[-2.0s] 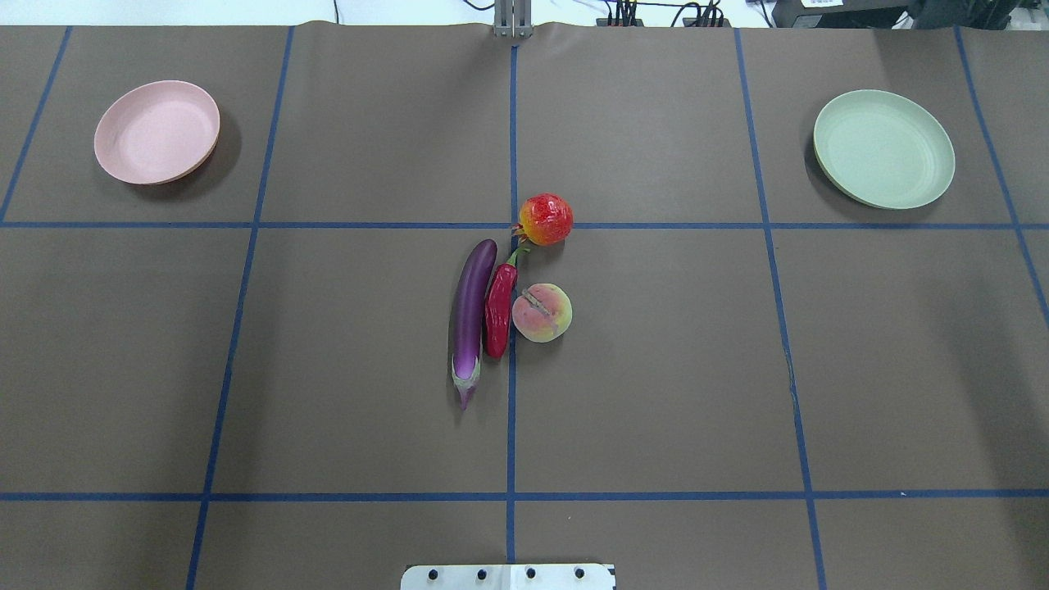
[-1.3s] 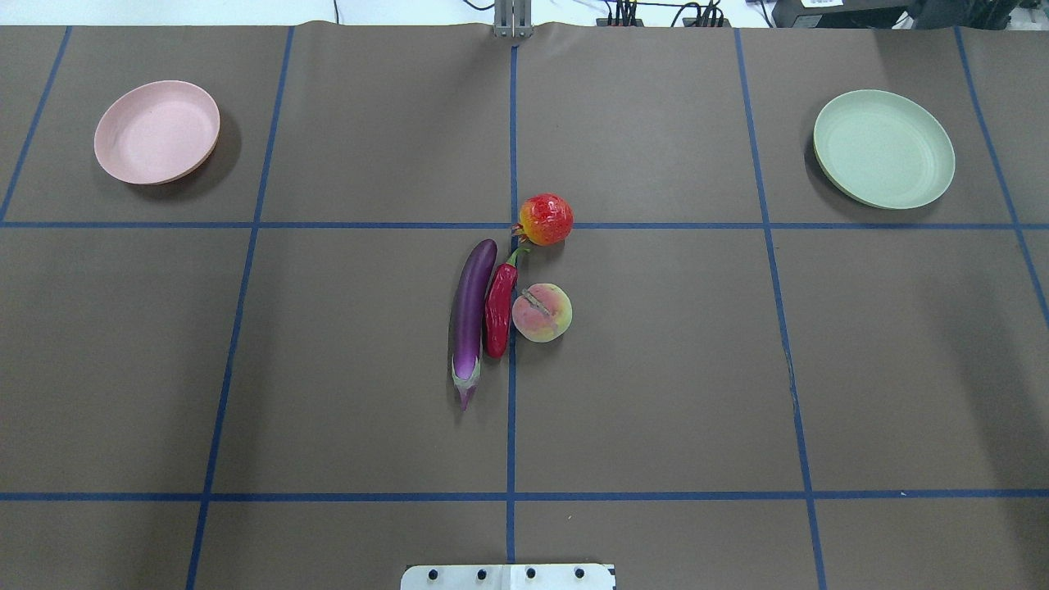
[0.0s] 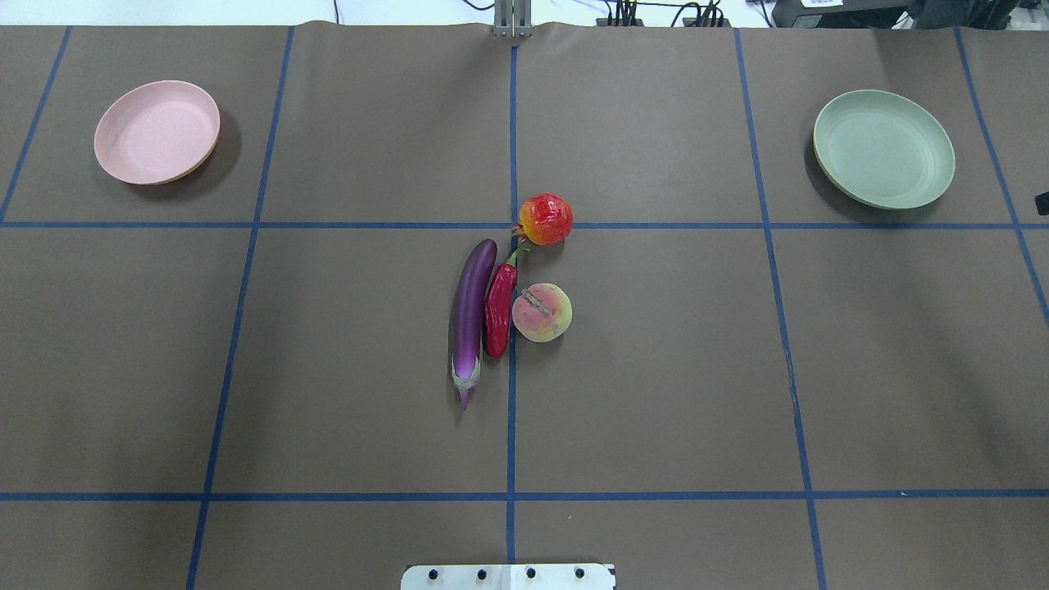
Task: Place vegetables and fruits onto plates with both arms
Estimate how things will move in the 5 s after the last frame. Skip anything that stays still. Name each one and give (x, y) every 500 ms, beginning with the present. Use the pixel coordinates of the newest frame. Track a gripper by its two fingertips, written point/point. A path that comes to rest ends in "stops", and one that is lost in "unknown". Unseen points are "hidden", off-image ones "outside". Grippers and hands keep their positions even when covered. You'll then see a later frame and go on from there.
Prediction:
pink-yellow peach: (543, 311) (543, 311) (543, 311) (543, 311) (543, 311) (543, 311) (543, 311) (543, 311) hidden hidden (626, 165)
robot's right gripper: (1037, 209)/outside (867, 203)/(934, 215) (710, 243)/(778, 257) (600, 276)/(666, 288) (544, 289)/(608, 298) (517, 295)/(580, 303) (516, 303)/(577, 309) (518, 314)/(577, 318) (520, 313)/(571, 316) (527, 271)/(577, 273) (601, 180)/(652, 176)

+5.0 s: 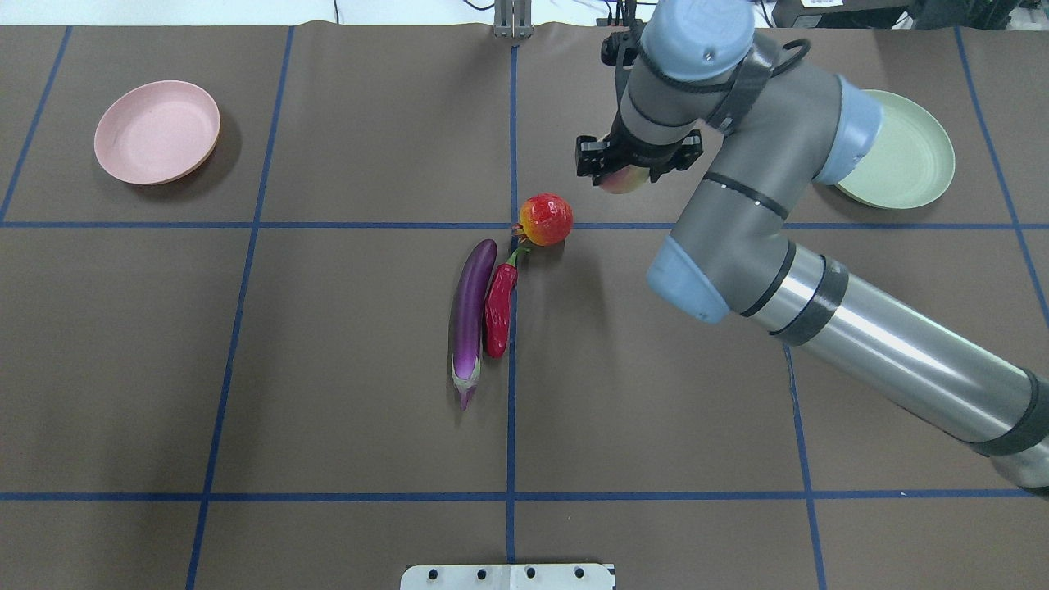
pink-yellow peach: (624, 166) (749, 109) (839, 95) (882, 119) hidden hidden (913, 144) (918, 148) (927, 155) stops
robot's right gripper: (600, 181)/(651, 178) (730, 121)/(775, 114) (835, 115)/(872, 104) (885, 138)/(920, 126) (871, 121)/(919, 109) (736, 123)/(791, 127) (553, 180)/(615, 191) (512, 216)/(572, 224) (521, 211)/(580, 211) (517, 205)/(574, 206) (520, 208)/(571, 209)

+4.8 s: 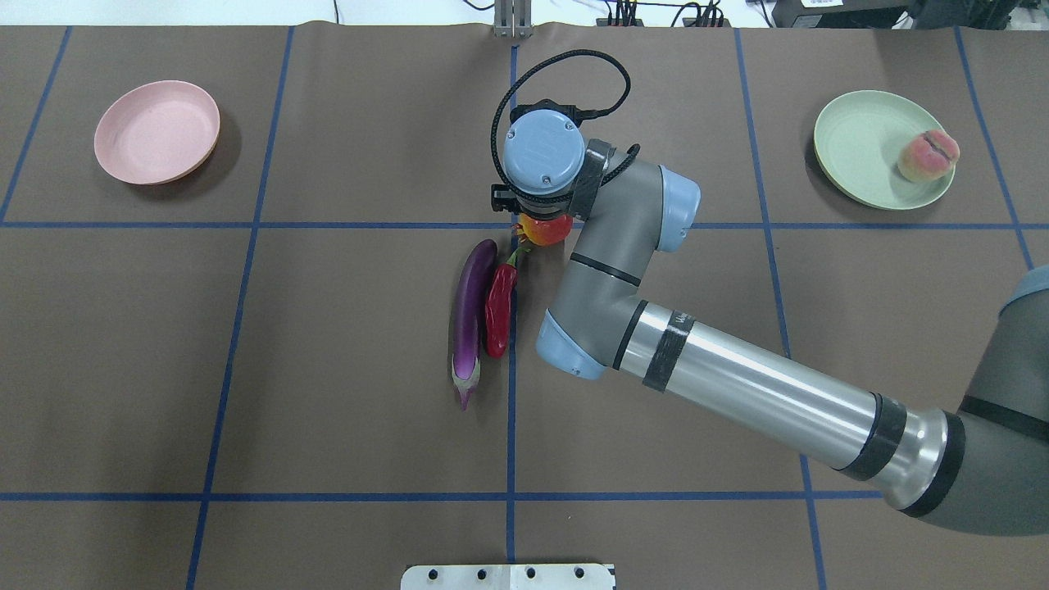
red pomegranate: (546, 220) (549, 203) (631, 144) (781, 102) (835, 114) (883, 119) (898, 107) stops
robot's left gripper: outside outside outside outside outside outside outside outside/(31, 197) (152, 208)/(206, 221) (313, 243)/(371, 251) (418, 261)/(477, 265)
robot's right gripper: (518, 209)/(574, 209) (525, 196)/(572, 196) (608, 132)/(655, 126) (757, 101)/(800, 88) (829, 117)/(870, 104) (813, 103)/(866, 94) (789, 107)/(844, 104) (809, 127)/(865, 124) (904, 169)/(962, 162) outside outside

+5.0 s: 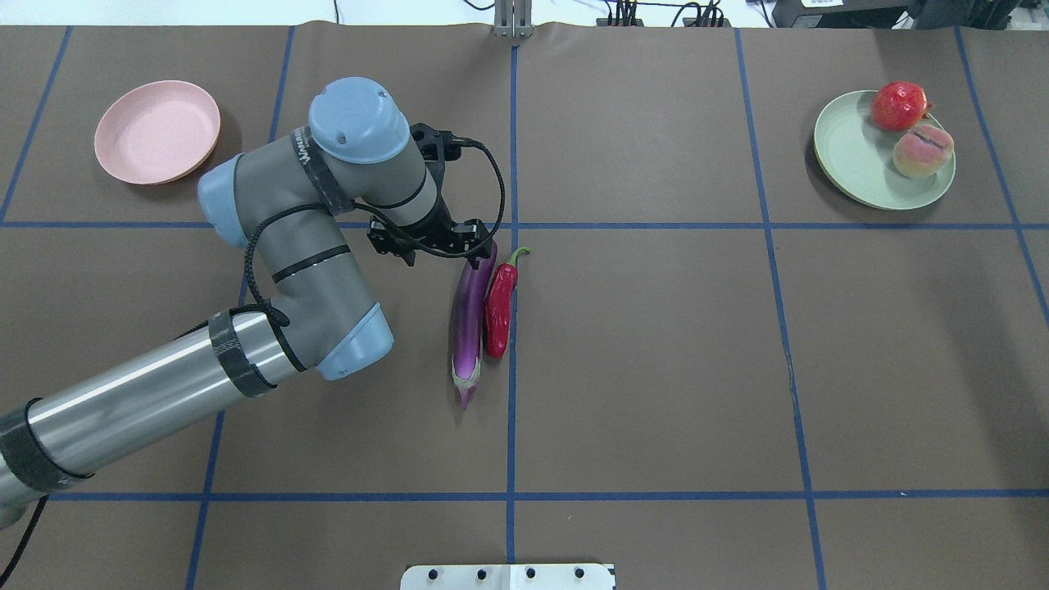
purple eggplant: (470, 320) (470, 320) (470, 320) (470, 320) (470, 320) (476, 307) (443, 249) (334, 186) (197, 124) (123, 103) (112, 121)
red chili pepper: (500, 306) (500, 306) (500, 306) (500, 306) (498, 306) (502, 293) (469, 233) (362, 175) (228, 122) (168, 107) (182, 131)
robot's left gripper: (417, 261)/(476, 265) (453, 284)/(511, 290) (457, 296)/(515, 303) (454, 301)/(511, 308) (457, 302)/(510, 309) (468, 293)/(511, 298) (442, 243)/(488, 246) (349, 166)/(393, 173) (196, 94)/(235, 110) (116, 89)/(151, 107) (112, 98)/(157, 120)

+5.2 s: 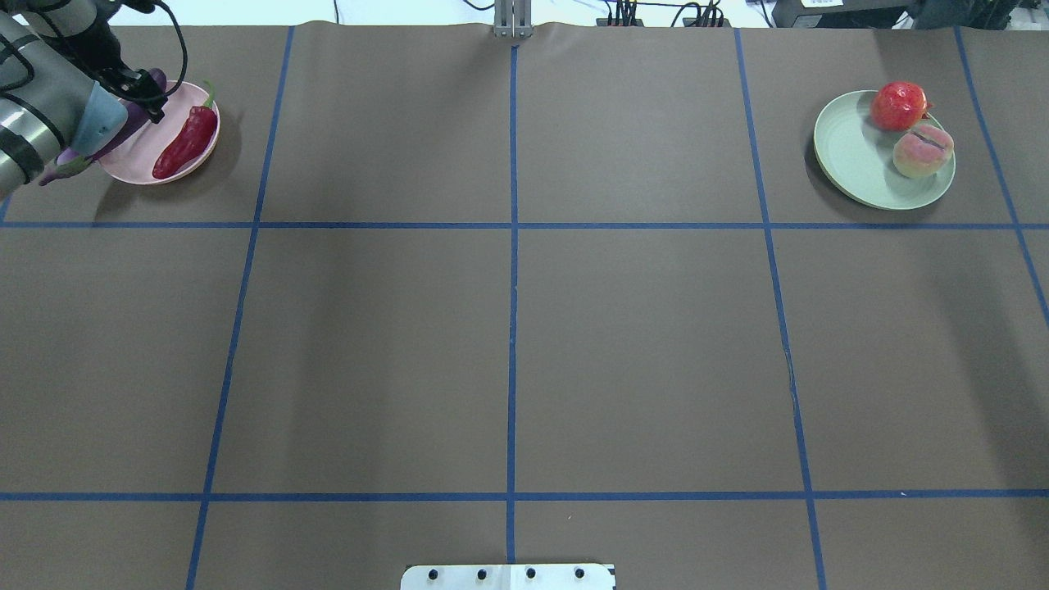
robot's left gripper: (112, 97)/(160, 120) (121, 91)/(170, 111) outside/(40, 147) outside outside outside outside outside outside stops

